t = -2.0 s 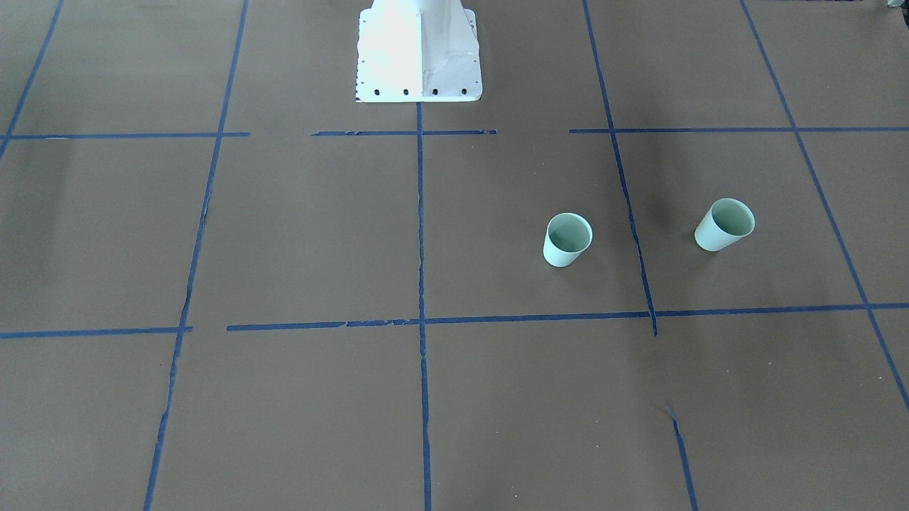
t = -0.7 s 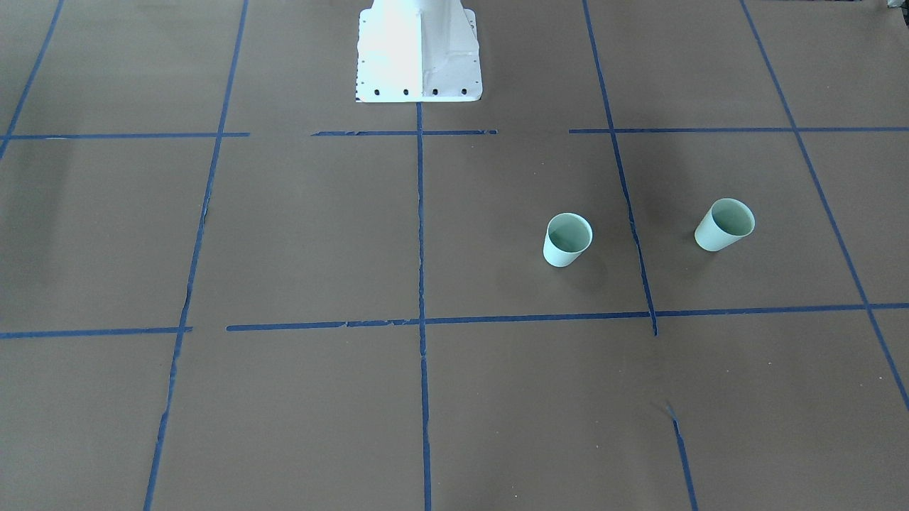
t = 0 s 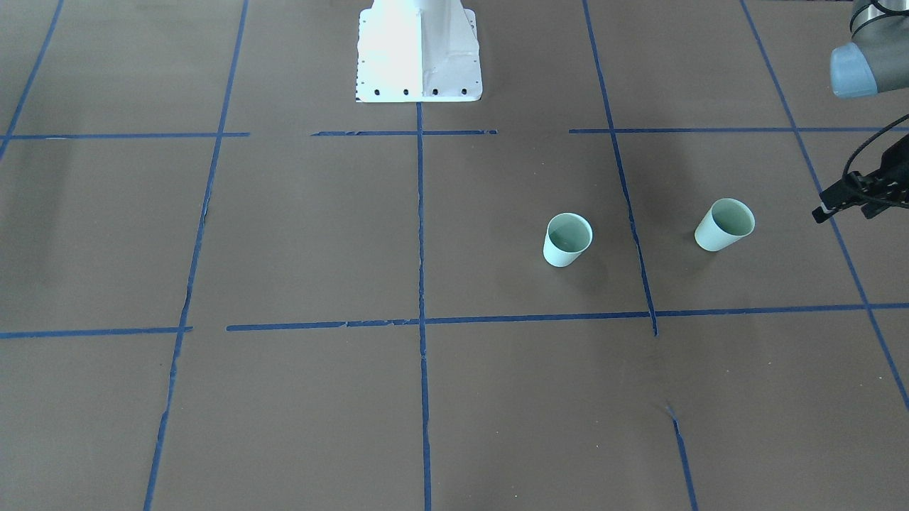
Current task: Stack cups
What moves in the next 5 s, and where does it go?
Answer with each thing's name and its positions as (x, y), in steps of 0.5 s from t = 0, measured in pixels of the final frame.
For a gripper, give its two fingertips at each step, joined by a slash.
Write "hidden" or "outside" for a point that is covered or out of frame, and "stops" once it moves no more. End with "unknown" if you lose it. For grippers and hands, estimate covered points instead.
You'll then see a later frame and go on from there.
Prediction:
mint green cup: (724, 224) (724, 224) (724, 224) (724, 224) (725, 224) (721, 216) (714, 203) (689, 199) (645, 206) (602, 214) (574, 224)
robot's left gripper: (863, 217)/(817, 220) (792, 219)/(748, 222) (773, 220)/(729, 223) (766, 221)/(727, 224) (743, 224)/(742, 224) (762, 198)/(761, 198) (766, 189)/(764, 190) (663, 197)/(661, 198) (606, 201)/(604, 202) (598, 211)/(597, 211) (599, 215)/(597, 216)

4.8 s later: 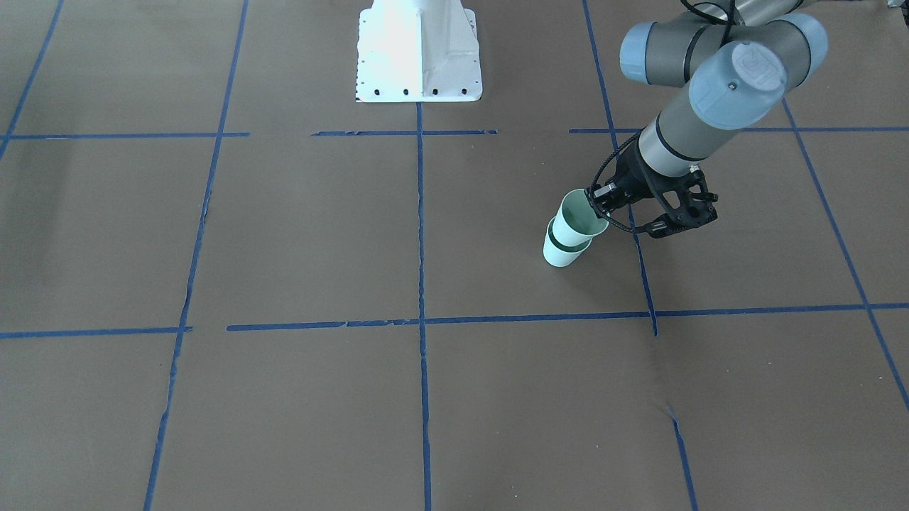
mint green cup: (579, 217) (569, 232) stops
robot's left gripper: (599, 214)/(597, 214) (609, 213)/(590, 218) (668, 214)/(619, 224) (837, 216)/(780, 218) outside outside outside outside outside outside outside

